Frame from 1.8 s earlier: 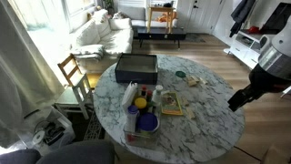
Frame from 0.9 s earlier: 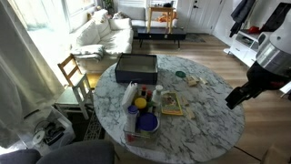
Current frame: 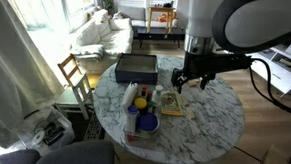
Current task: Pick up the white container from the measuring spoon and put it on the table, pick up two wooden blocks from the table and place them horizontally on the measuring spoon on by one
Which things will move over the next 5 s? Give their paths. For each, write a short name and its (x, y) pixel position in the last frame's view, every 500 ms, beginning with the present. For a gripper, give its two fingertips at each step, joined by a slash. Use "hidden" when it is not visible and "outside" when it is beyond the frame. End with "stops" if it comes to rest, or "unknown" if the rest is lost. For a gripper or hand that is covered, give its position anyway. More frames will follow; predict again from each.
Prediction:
small white container: (158, 92) (158, 92) (158, 92) (158, 92) (158, 92) (158, 92) (158, 92) (159, 92) (159, 89) (161, 78) (176, 67)
gripper: (202, 87)/(181, 91) (200, 86)/(178, 88) (182, 88)/(163, 84) (171, 89)/(154, 84) (171, 88)/(154, 84) (169, 87)/(153, 84) (168, 87)/(152, 86) (164, 89)/(155, 88) (162, 86)/(156, 86) (162, 76)/(156, 75) (180, 63)/(173, 62)

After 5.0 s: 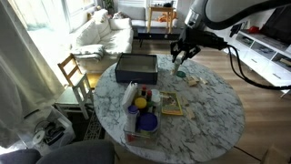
small white container: (176, 67) (190, 80) (202, 92) (199, 95) (197, 97) (196, 97) hidden hidden hidden hidden hidden
gripper: (180, 63)/(173, 62) (203, 75)/(197, 74) (208, 90)/(201, 87) (203, 96)/(198, 93) (206, 98)/(194, 90) (205, 110)/(193, 100) (199, 116)/(188, 104) (200, 118)/(190, 106) (196, 117)/(188, 105) (195, 119)/(188, 108) (193, 117)/(187, 108)

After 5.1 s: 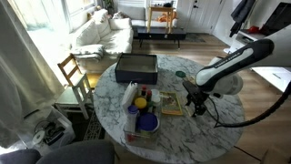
wooden block: (189, 111) (187, 102) (179, 92) (169, 90) (159, 90) (157, 89) (156, 89) (155, 91) stops
gripper: (193, 117)/(187, 107) (193, 108)/(185, 98) (185, 97)/(174, 87) (175, 95)/(162, 87) (165, 94)/(154, 87) (163, 93)/(152, 86) (163, 93)/(152, 86) (162, 95)/(151, 88) (162, 95)/(151, 88) (161, 95)/(150, 88) (162, 93)/(150, 86)

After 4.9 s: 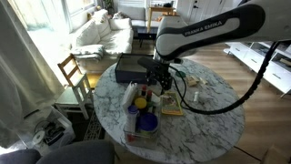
gripper: (162, 94)/(150, 86) (165, 89)/(154, 81) (180, 92)/(171, 84) (187, 102)/(180, 92) (188, 104)/(182, 95) (189, 104)/(182, 95) (187, 104)/(181, 94) (188, 104)/(181, 95) (188, 104)/(182, 95) (190, 104)/(183, 95) (191, 103)/(182, 95)

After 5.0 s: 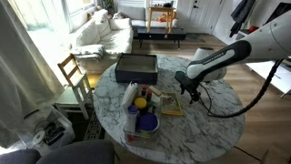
wooden block: (185, 101) (185, 101) (185, 101) (185, 99) (178, 89) (172, 88) (166, 89) (160, 88) (157, 88) (156, 87) (155, 88)
gripper: (191, 103)/(182, 95) (192, 104)/(183, 96) (192, 106)/(182, 98) (191, 105)/(182, 98) (184, 92)/(175, 85) (179, 91)/(165, 84) (173, 92)/(160, 86) (167, 92)/(155, 86) (164, 92)/(153, 85) (162, 92)/(151, 85) (162, 92)/(151, 85)

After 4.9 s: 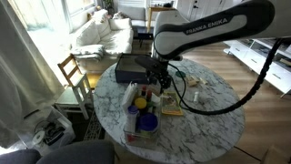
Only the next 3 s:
gripper: (162, 92)/(151, 85) (163, 92)/(151, 84) (163, 87)/(150, 79) (171, 75)/(155, 70) (177, 71)/(160, 68) (180, 71)/(166, 69) (184, 73)/(173, 72)

